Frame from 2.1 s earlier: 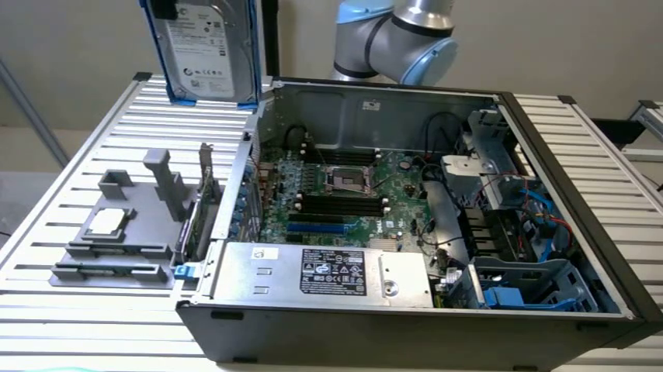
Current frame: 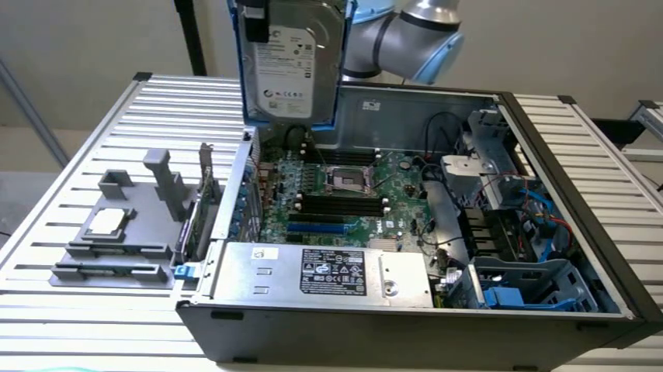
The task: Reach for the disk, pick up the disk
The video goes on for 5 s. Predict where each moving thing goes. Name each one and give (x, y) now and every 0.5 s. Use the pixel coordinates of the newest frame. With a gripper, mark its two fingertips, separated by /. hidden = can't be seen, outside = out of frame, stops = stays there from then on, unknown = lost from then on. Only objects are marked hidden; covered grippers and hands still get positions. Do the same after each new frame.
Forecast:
hard disk in blue caddy: (291, 56) (314, 65) (335, 72) (360, 79) (385, 86) (409, 93) (434, 100) (458, 107) (482, 118) (506, 128) (528, 138)
robot gripper: (257, 40)/(259, 26) (281, 48)/(282, 34) (305, 56)/(305, 40) (329, 63)/(329, 47) (353, 70)/(353, 55) (378, 78)/(377, 62) (404, 87)/(402, 70) (428, 95)/(426, 78) (452, 106)/(449, 88) (475, 119)/(471, 100) (496, 133)/(491, 113)

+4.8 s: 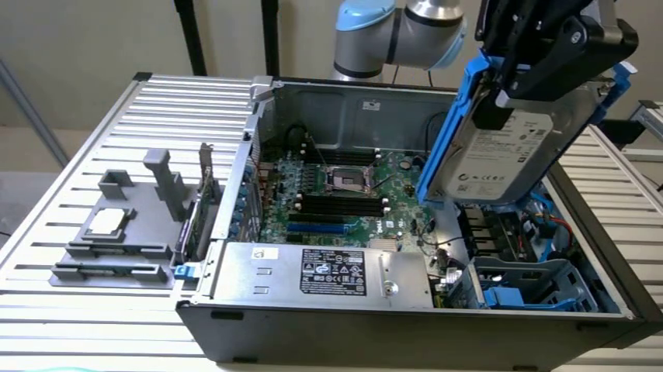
hard disk in blue caddy: (520, 133) (539, 145) (559, 155) (579, 163) (598, 170) (618, 178) (621, 180) (621, 180) (618, 180) (615, 180) (612, 180)
robot gripper: (488, 127)/(484, 107) (507, 141)/(503, 120) (530, 152)/(524, 132) (558, 162)/(551, 140) (585, 171)/(577, 149) (613, 180)/(604, 157) (618, 182)/(608, 159) (617, 182)/(607, 159) (614, 182)/(605, 159) (611, 181)/(602, 159) (608, 181)/(600, 158)

